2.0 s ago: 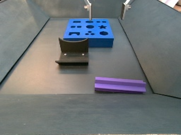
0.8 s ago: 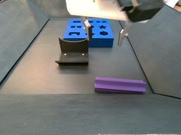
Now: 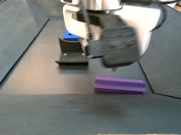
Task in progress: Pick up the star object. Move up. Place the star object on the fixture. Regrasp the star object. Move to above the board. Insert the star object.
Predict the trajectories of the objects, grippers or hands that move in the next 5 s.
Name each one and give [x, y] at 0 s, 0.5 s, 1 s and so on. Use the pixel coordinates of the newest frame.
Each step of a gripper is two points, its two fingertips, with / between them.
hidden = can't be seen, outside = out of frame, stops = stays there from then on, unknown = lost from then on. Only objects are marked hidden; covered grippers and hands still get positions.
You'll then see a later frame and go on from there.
purple star peg: [120, 85] [120, 85] [120, 85] [120, 85] [120, 85] [120, 85] [120, 84] [119, 79] [118, 79] [119, 76] [121, 69]
gripper: [89, 57]/[113, 68] [88, 60]/[107, 75] [88, 60]/[101, 78] [100, 69]/[111, 90] [110, 72]/[119, 92] [114, 70]/[117, 90] [116, 73]/[118, 92] [117, 78]/[118, 86] [117, 77]/[118, 85] [116, 75]/[118, 83] [118, 68]/[119, 76]

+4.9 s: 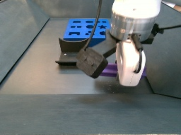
purple star peg: [121, 71] [122, 63] [124, 53] [127, 42] [127, 29] [109, 21] [92, 19] [82, 17] [77, 15] [72, 13] [73, 15]
gripper: [117, 69]/[119, 77] [118, 62]/[120, 71] [120, 55]/[122, 63] [123, 44]/[125, 52] [126, 32]/[129, 40] [105, 24]/[110, 30] [88, 21]/[95, 25] [75, 20]/[84, 24] [66, 13]/[76, 16] [67, 11]/[77, 13] [67, 12]/[78, 12]

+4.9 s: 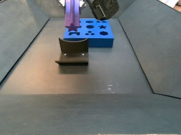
purple star peg: [72, 14] [74, 23] [74, 34] [73, 41] stops
gripper: [67, 12]/[78, 12] [69, 17]/[79, 17] [69, 35]/[78, 35] [68, 44]/[77, 44] [62, 42]/[82, 42] [59, 28]/[81, 28] [57, 12]/[80, 12] outside outside stops

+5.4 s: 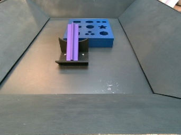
purple star peg: [72, 42] [72, 42] [72, 42] [72, 42] [73, 41] [70, 31] [66, 16] [62, 5] hidden hidden hidden
gripper: outside outside [60, 6]/[83, 4] [62, 24]/[84, 22] [68, 34]/[80, 34] [66, 23]/[75, 22] [61, 5]/[72, 5] outside outside outside outside

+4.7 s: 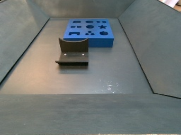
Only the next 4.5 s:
purple star peg: hidden hidden hidden hidden [104, 2] [105, 7] [104, 12] [102, 15] [101, 19] [101, 19]
gripper: outside outside outside outside outside outside [101, 1]/[108, 1] [98, 4]/[105, 5] [99, 11]/[105, 12] [98, 13]/[104, 14]

